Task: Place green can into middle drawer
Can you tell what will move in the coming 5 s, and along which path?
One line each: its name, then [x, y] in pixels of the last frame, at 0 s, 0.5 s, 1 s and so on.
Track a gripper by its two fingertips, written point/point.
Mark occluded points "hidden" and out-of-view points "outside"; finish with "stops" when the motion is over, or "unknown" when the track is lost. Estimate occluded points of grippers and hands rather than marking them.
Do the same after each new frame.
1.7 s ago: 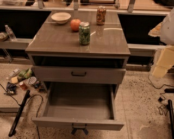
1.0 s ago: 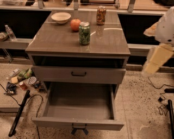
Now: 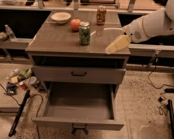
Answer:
green can: [85, 33] [85, 33] [85, 33] [85, 33] [85, 33] [85, 33] [90, 31] [99, 34] [102, 50] [103, 58] [100, 68]
robot gripper: [107, 52]/[106, 49] [105, 52]/[104, 49] [97, 44]/[97, 41] [87, 36]/[88, 33] [79, 34]/[82, 29] [76, 33]/[79, 28] [82, 31]/[85, 26] [91, 33]/[94, 28] [94, 50]/[97, 43] [95, 59]/[99, 51] [93, 69]/[97, 61]

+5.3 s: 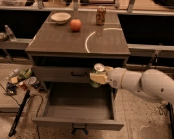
green can: [97, 75] [91, 88] [88, 94] [86, 98] [85, 101] [81, 102] [77, 102] [75, 102] [77, 104] [79, 106] [79, 106]
robot gripper: [90, 76]/[95, 68] [84, 89]/[89, 81] [81, 95]/[86, 88] [80, 98]/[85, 91] [79, 102]/[84, 94] [76, 103]/[81, 96] [72, 105]/[77, 96] [71, 105]/[76, 97] [71, 108]/[78, 97] [73, 108]/[82, 96] [80, 103]/[88, 94]

